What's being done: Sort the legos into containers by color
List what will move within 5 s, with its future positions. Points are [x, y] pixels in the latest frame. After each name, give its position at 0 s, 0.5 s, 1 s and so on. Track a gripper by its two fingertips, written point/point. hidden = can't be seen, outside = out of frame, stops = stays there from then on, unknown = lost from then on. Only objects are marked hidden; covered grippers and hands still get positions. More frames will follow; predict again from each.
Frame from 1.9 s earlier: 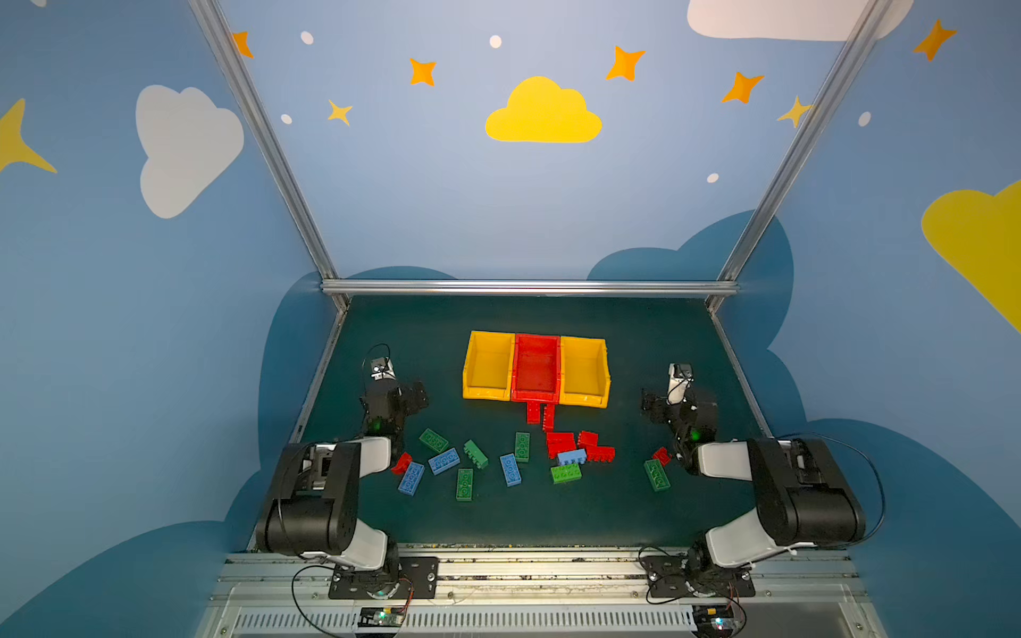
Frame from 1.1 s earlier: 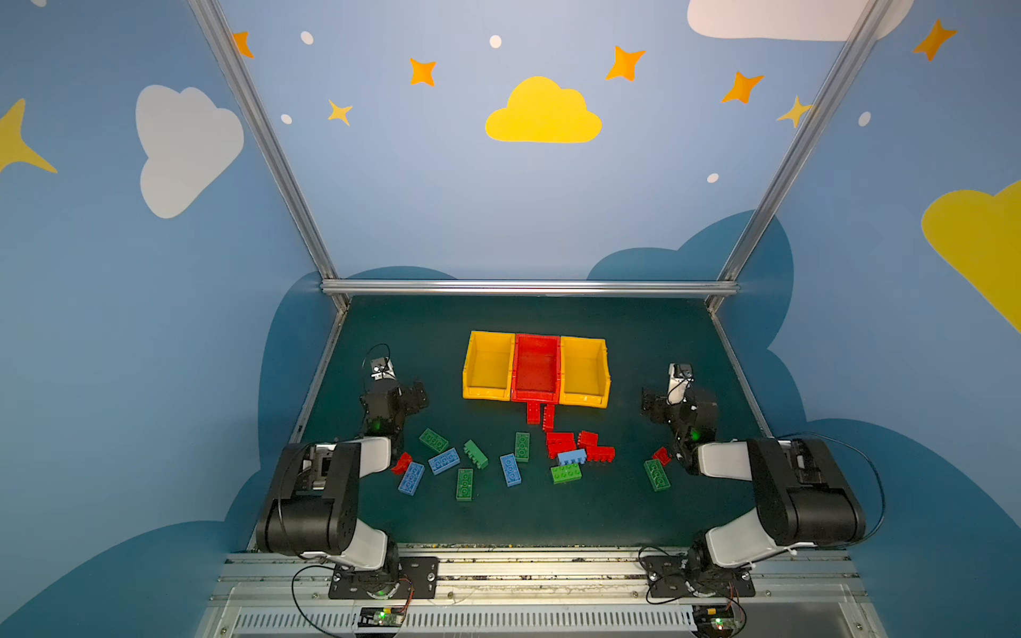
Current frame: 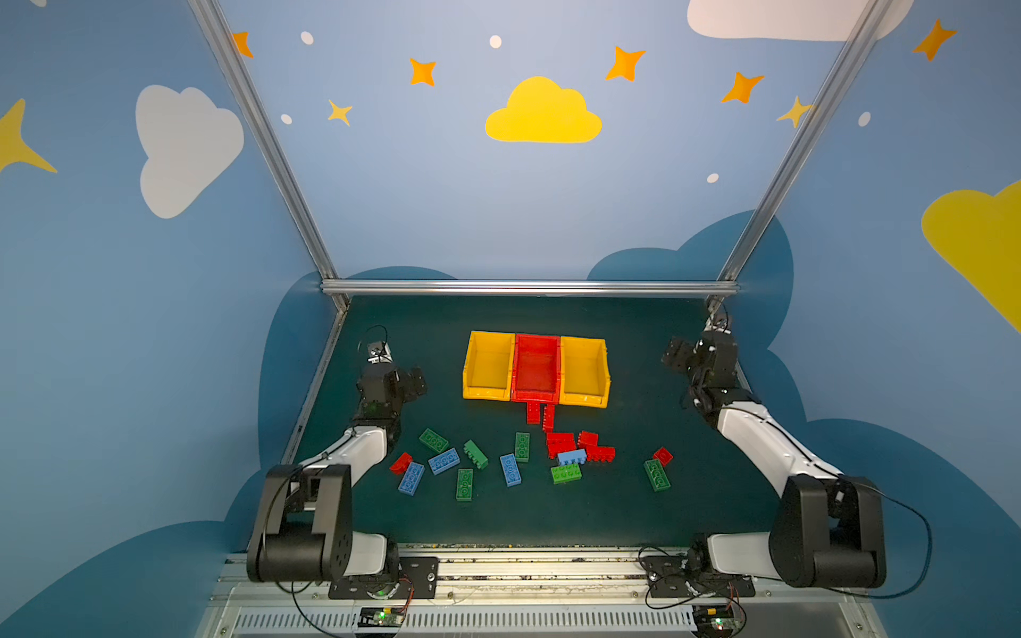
small red brick: [587, 439] [587, 439] [587, 439] [587, 439] [587, 440] [587, 440] [585, 420] [585, 374] [577, 362] hidden hidden
left gripper: [416, 370]/[426, 389] [471, 411]/[473, 437] [506, 437]/[502, 467] [510, 440]/[504, 470] [510, 440]/[504, 471] [509, 439]/[504, 469] [510, 436]/[504, 468] [512, 433]/[508, 464] [518, 429]/[513, 458] [507, 431]/[500, 464] [483, 451]/[477, 485]
right gripper: [665, 360]/[675, 341] [627, 404]/[645, 402] [593, 434]/[617, 441] [576, 434]/[605, 442] [577, 437]/[600, 442] [577, 437]/[598, 442] [574, 415]/[596, 420] [575, 369]/[596, 374] [569, 347]/[594, 355] [566, 383]/[594, 390] [542, 413]/[568, 419]

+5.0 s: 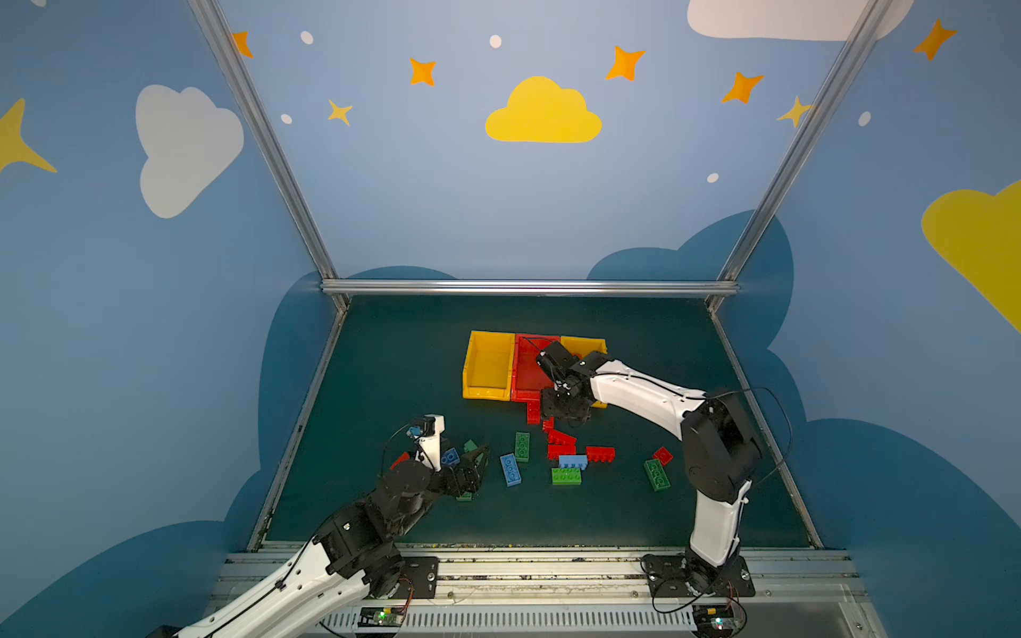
long red brick: [549, 416] [549, 416] [554, 419] [563, 400] [586, 370] [589, 370] hidden hidden hidden hidden hidden
left gripper: [483, 451]/[477, 485] [482, 456]/[474, 491] [482, 456]/[475, 491] [487, 450]/[482, 484] [509, 440]/[503, 471] [534, 423]/[530, 448] [499, 426]/[496, 458] [474, 443]/[471, 478] stops
right gripper: [542, 413]/[568, 419] [538, 410]/[563, 415] [544, 413]/[562, 416] [555, 394]/[572, 397] [576, 364]/[596, 368] [576, 356]/[601, 362] [558, 381]/[585, 388] [528, 410]/[554, 416] [525, 410]/[544, 413] [533, 400]/[552, 403] [533, 394]/[551, 397]

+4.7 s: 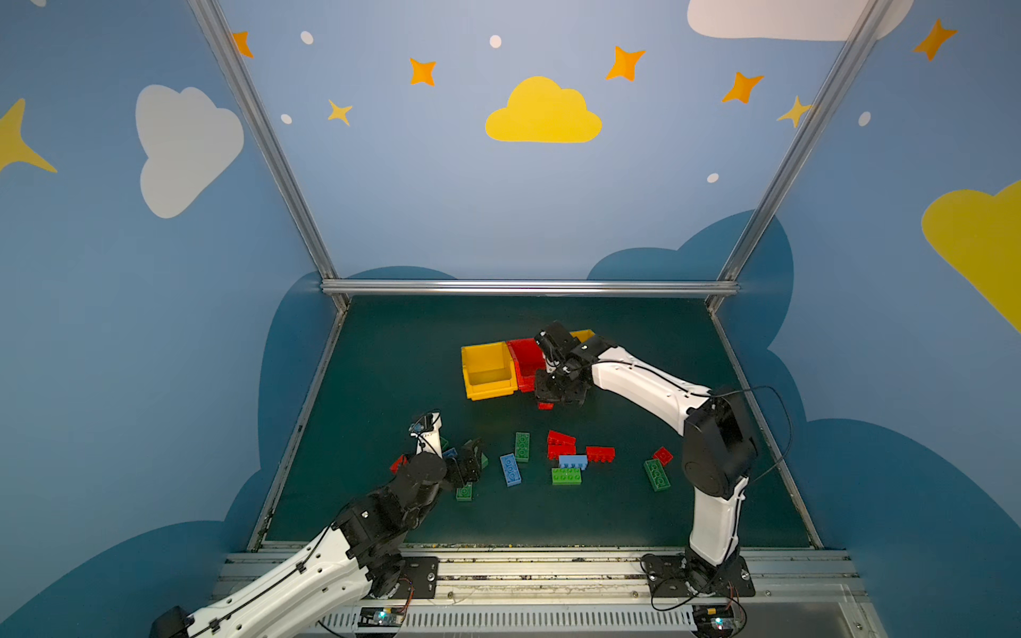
long red brick: [546, 399] [539, 397] [533, 394] [534, 400] [534, 408] [527, 419] [522, 421] [523, 412] [532, 416] stops
left gripper: [477, 443]/[477, 475] [473, 439]/[473, 472] [470, 435]/[470, 470] [470, 435]/[470, 470] [470, 436]/[470, 471] [469, 437]/[469, 472] [472, 438]/[472, 471] [483, 433]/[483, 465] [502, 423]/[503, 450] [509, 409]/[511, 433] [510, 396]/[513, 418]
right gripper: [536, 396]/[555, 399] [530, 393]/[549, 396] [524, 390]/[542, 393] [526, 396]/[543, 399] [526, 404]/[544, 407] [520, 415]/[539, 417] [518, 417]/[536, 420] [520, 409]/[539, 412] [528, 412]/[549, 416] [538, 416]/[560, 419] [546, 419]/[571, 422]

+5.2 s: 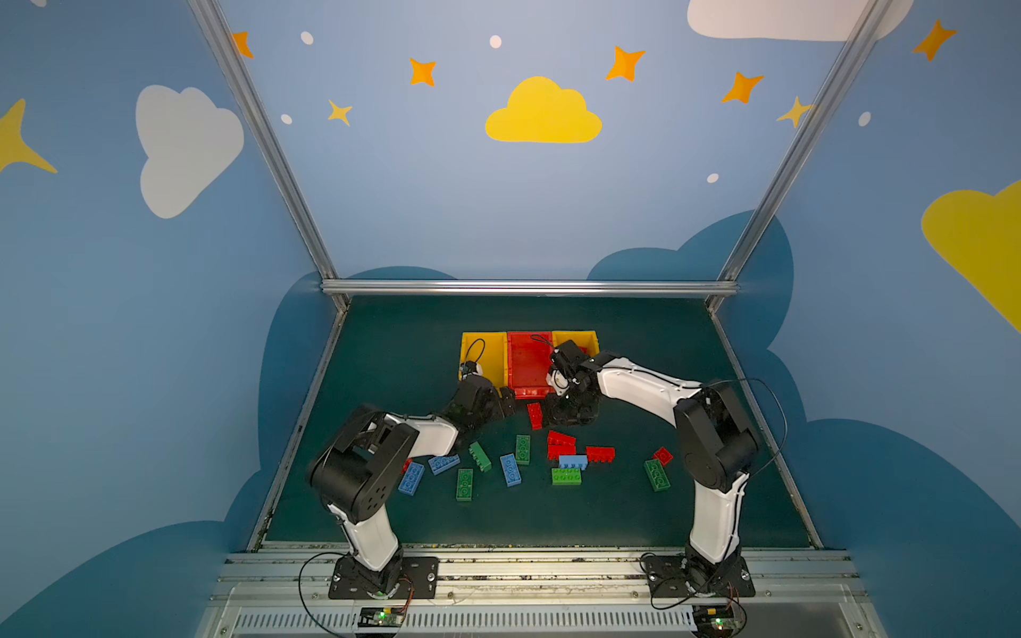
long red brick: [600, 455] [600, 455] [600, 455] [600, 455] [600, 455] [601, 454] [586, 380] [578, 370] hidden hidden hidden
left gripper: [510, 391]/[512, 413] [515, 383]/[517, 404] [514, 408]/[514, 431] [513, 427]/[511, 453] [509, 431]/[506, 458] [505, 434]/[501, 463] [511, 423]/[508, 451] [505, 416]/[502, 446] [491, 429]/[487, 461] [480, 443]/[475, 476] [477, 445]/[473, 478]
right gripper: [549, 419]/[574, 423] [560, 424]/[587, 429] [579, 430]/[605, 436] [593, 436]/[618, 444] [590, 443]/[614, 450] [590, 447]/[611, 452] [574, 378]/[596, 382] [565, 361]/[591, 367] [540, 389]/[566, 395] [523, 410]/[549, 414] [526, 412]/[546, 413]

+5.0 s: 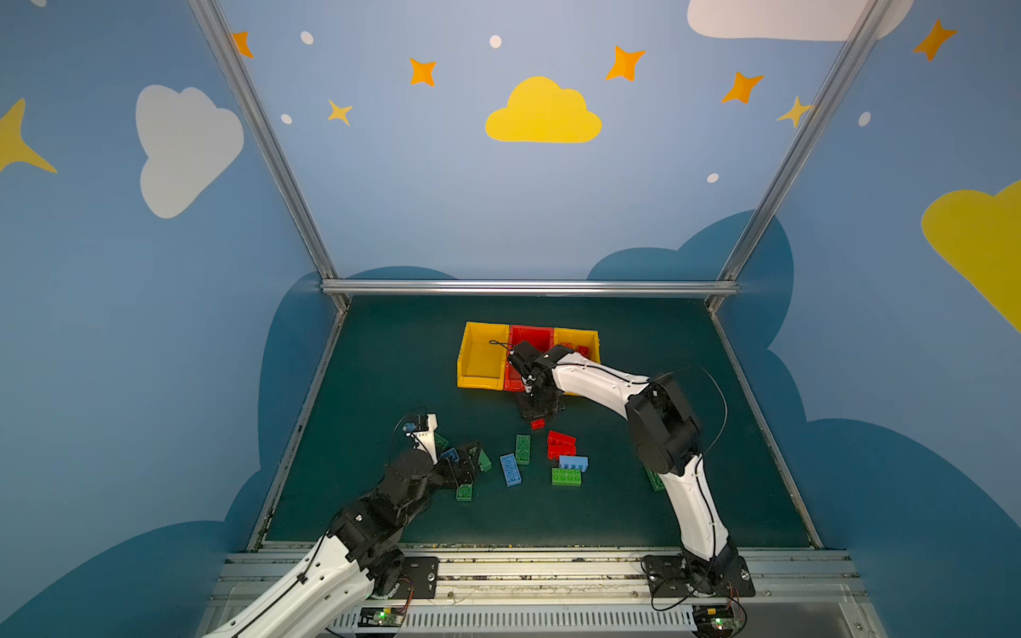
long red brick: [536, 416] [536, 396] [573, 357] hidden hidden [568, 357] stops
long red brick: [562, 440] [562, 440] [562, 440] [562, 440] [562, 440] [562, 440] [562, 440] [564, 431] [575, 386] [579, 369] [578, 371]
left gripper: [477, 445]/[472, 478] [483, 439]/[480, 471] [504, 418]/[501, 447] [494, 433]/[490, 464] [482, 448]/[477, 481] [474, 457]/[468, 492] [477, 459]/[469, 493] [479, 455]/[472, 490] [489, 442]/[485, 474] stops
right gripper: [526, 413]/[546, 415] [526, 392]/[546, 396] [563, 352]/[584, 357] [553, 390]/[578, 395] [546, 418]/[574, 424] [545, 428]/[573, 434] [548, 431]/[572, 437] [553, 422]/[574, 427] [564, 374]/[587, 380] [560, 378]/[585, 384] [546, 418]/[574, 423]

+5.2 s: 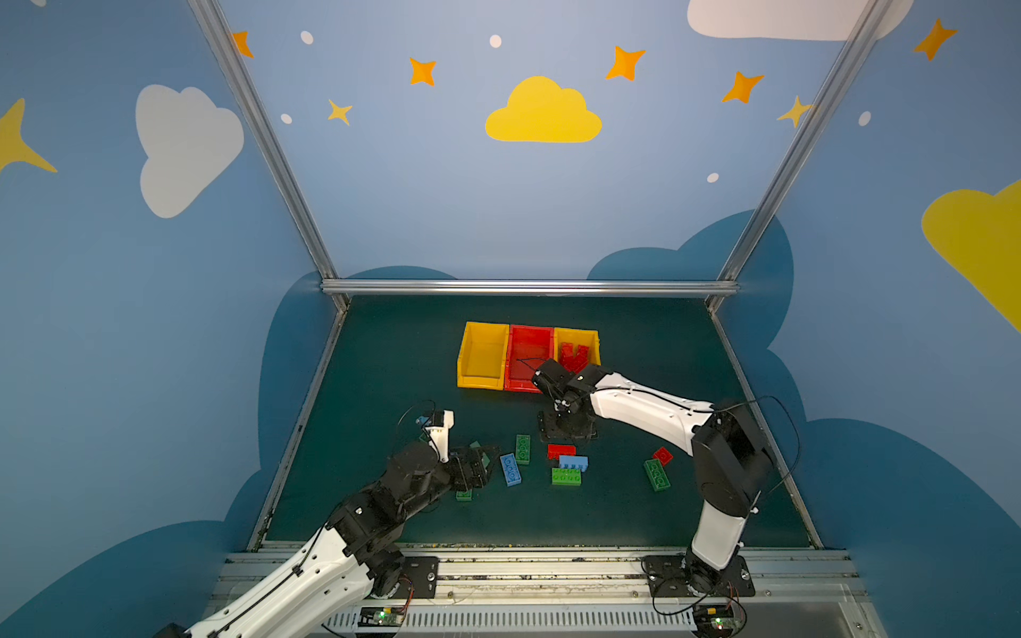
long red brick: [562, 451] [562, 451] [562, 451] [560, 431] [574, 360] stops
small red brick: [662, 456] [662, 456] [662, 456] [662, 456] [662, 456] [662, 456] [662, 456] [662, 456] [662, 456] [661, 451] [646, 394]
left gripper: [493, 448]/[485, 482] [480, 459]/[474, 494] [482, 459]/[475, 493] [486, 457]/[479, 489] [503, 439]/[498, 472] [515, 419]/[512, 450] [528, 427]/[522, 458] [529, 442]/[521, 473] [524, 445]/[516, 477] [522, 446]/[516, 476] [525, 439]/[518, 469]
right gripper: [541, 434]/[570, 439] [539, 442]/[570, 447] [547, 447]/[568, 450] [547, 427]/[569, 430] [563, 349]/[585, 356] [566, 337]/[594, 345] [616, 404]/[643, 415] [643, 448]/[668, 463] [650, 445]/[671, 463] [651, 444]/[669, 456] [635, 388]/[654, 400]

